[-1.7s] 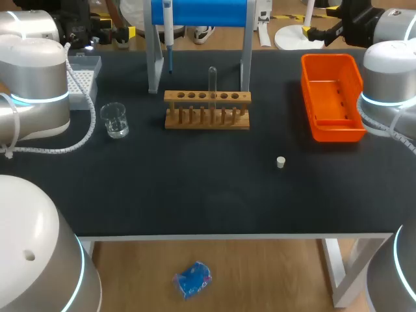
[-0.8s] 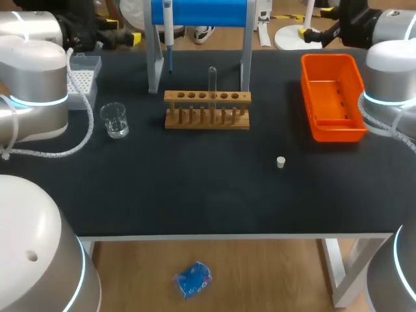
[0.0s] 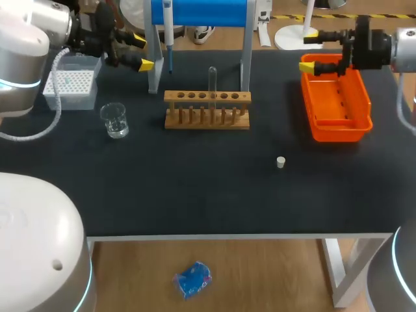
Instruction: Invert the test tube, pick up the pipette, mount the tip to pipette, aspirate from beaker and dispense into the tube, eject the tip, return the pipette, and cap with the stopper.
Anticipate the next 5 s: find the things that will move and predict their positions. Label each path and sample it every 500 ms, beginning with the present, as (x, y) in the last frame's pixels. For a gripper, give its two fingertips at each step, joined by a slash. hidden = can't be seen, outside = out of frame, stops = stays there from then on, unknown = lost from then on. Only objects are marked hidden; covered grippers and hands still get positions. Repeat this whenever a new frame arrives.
robot's left gripper: (146, 44)/(152, 63) (147, 43)/(151, 61) (161, 58)/(166, 77) (165, 70)/(170, 89) stops
robot's right gripper: (296, 64)/(300, 41) (297, 68)/(297, 46) (271, 87)/(268, 65) (261, 91)/(256, 70) (244, 95)/(240, 75) (224, 91)/(220, 71) (212, 89)/(208, 70) (203, 86)/(201, 76) (202, 83)/(201, 79) (202, 82)/(201, 78) (203, 78)/(202, 74)

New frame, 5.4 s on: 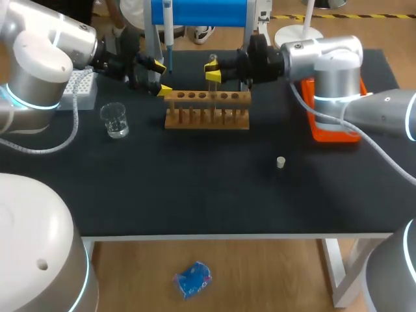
clear glass test tube: (213, 83) (213, 79) (214, 70) (218, 64) (229, 77) (231, 78) (232, 79) (232, 84) (228, 90) (220, 93) (212, 94)
robot's left gripper: (165, 71)/(171, 89) (165, 71)/(171, 89) (165, 71)/(171, 90) (166, 67)/(171, 88) (171, 59)/(172, 90) (176, 59)/(174, 94) (178, 69)/(174, 105) (186, 87)/(184, 118) (196, 96)/(199, 120) (211, 98)/(208, 122) (221, 99)/(217, 123)
robot's right gripper: (203, 75)/(202, 70) (204, 70)/(203, 65) (206, 59)/(204, 54) (209, 53)/(207, 48) (222, 55)/(220, 54) (222, 50)/(219, 51) (222, 53)/(220, 58) (220, 60)/(219, 66) (217, 70)/(217, 76) (209, 71)/(208, 78) (200, 72)/(200, 78)

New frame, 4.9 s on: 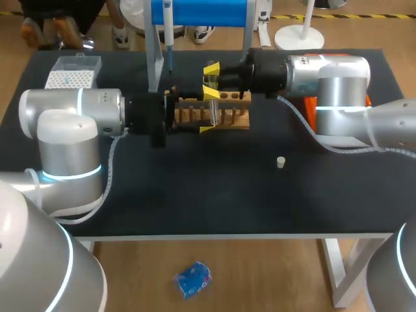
clear glass test tube: (213, 94) (211, 94) (211, 94) (202, 90) (192, 88) (186, 86) (184, 81) (190, 77) (200, 76) (209, 75) (212, 74)
robot's left gripper: (219, 98)/(215, 124) (224, 103)/(222, 117) (224, 108)/(223, 114) (220, 104)/(219, 110) (205, 89)/(205, 97) (196, 80)/(196, 88) (194, 67)/(194, 75) (208, 59)/(209, 67) (222, 55)/(222, 62) (222, 55)/(223, 62) (225, 54)/(226, 61)
robot's right gripper: (201, 72)/(201, 78) (199, 72)/(198, 79) (198, 73)/(198, 79) (204, 64)/(202, 82) (222, 53)/(217, 69) (231, 62)/(224, 61) (233, 72)/(225, 56) (255, 93)/(247, 70) (266, 109)/(260, 83) (264, 109)/(259, 83) (254, 109)/(250, 86)

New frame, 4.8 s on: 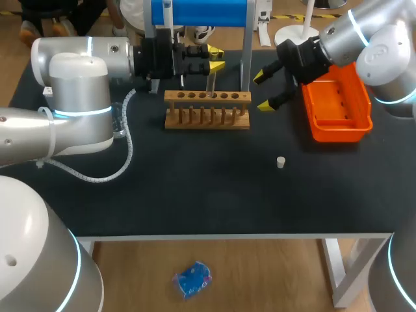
clear glass test tube: (212, 74) (213, 74) (214, 72) (214, 73) (214, 74) (214, 76) (214, 78) (213, 82) (213, 87) stops
robot's left gripper: (224, 54)/(225, 62) (225, 54)/(226, 61) (225, 50)/(226, 57) (225, 52)/(226, 58) (224, 53)/(226, 59) (226, 55)/(226, 61) (225, 57)/(226, 63) (223, 63)/(224, 68) (222, 67)/(223, 72) stops
robot's right gripper: (258, 109)/(254, 85) (249, 108)/(245, 86) stops

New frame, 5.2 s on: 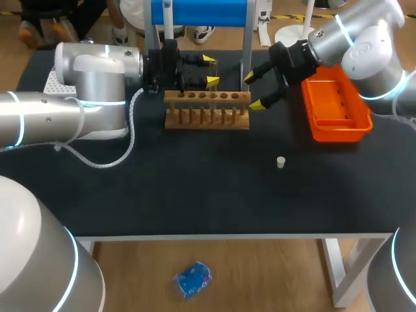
robot's left gripper: (216, 63)/(219, 77) (186, 55)/(195, 77) (156, 44)/(174, 63) (151, 46)/(172, 64) (150, 43)/(175, 56) (150, 39)/(176, 52) (149, 35)/(176, 46) (146, 33)/(172, 42) (138, 42)/(164, 51) (104, 55)/(130, 64) (97, 57)/(123, 67)
robot's right gripper: (249, 108)/(244, 85) (249, 108)/(244, 85) (249, 108)/(244, 85) (249, 107)/(243, 85) (252, 105)/(247, 81) (254, 107)/(249, 83) (257, 109)/(251, 85) (264, 115)/(258, 90) (262, 119)/(255, 94) (249, 145)/(240, 122) (246, 149)/(238, 125)

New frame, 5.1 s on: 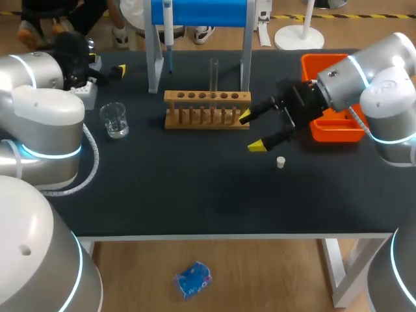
robot's left gripper: (96, 57)/(122, 67) (70, 66)/(96, 77) (53, 68)/(77, 79) (47, 70)/(71, 82) (47, 70)/(71, 81) (54, 72)/(73, 79) (58, 74)/(72, 79) (60, 74)/(71, 79) (61, 75)/(72, 78) stops
robot's right gripper: (246, 149)/(238, 125) (238, 167)/(230, 142) (237, 175)/(228, 148) (245, 175)/(236, 146) stops

